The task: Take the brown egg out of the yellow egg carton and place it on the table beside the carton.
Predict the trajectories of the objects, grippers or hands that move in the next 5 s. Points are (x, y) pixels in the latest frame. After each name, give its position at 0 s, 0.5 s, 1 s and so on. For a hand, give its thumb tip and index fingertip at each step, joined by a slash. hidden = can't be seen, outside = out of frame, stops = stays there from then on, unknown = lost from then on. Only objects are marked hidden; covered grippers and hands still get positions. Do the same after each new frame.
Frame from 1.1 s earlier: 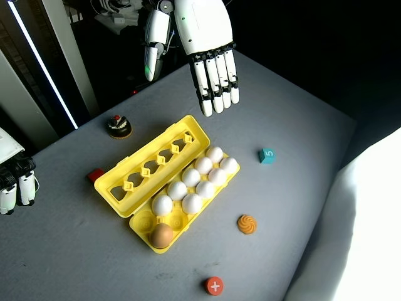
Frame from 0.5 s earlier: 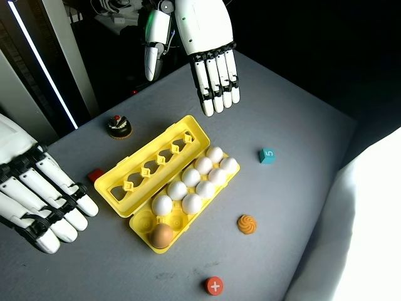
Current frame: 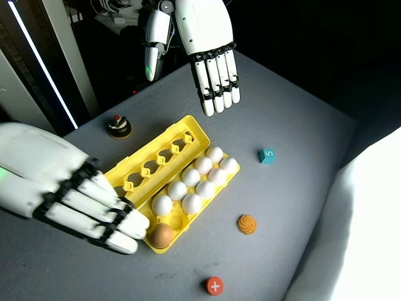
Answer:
brown egg: (161, 236) (161, 236) hidden hidden hidden hidden hidden hidden hidden hidden (153, 274)
left robot hand: (97, 198)/(146, 225) (130, 218)/(164, 252) (142, 225)/(172, 247) (150, 230)/(176, 245) (151, 230)/(176, 245) (152, 230)/(176, 245) (134, 255)/(160, 272) (117, 281)/(143, 299) (126, 277)/(153, 294) (137, 268)/(163, 281) (138, 263)/(164, 285)

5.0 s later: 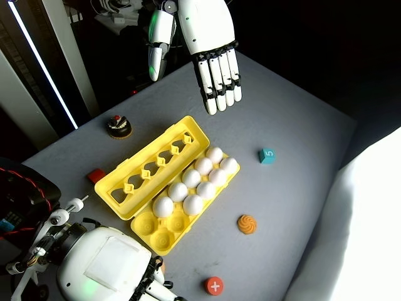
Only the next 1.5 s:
left robot hand: (138, 263)/(164, 285) (110, 232)/(142, 291) (69, 192)/(89, 267) (26, 187)/(23, 273)

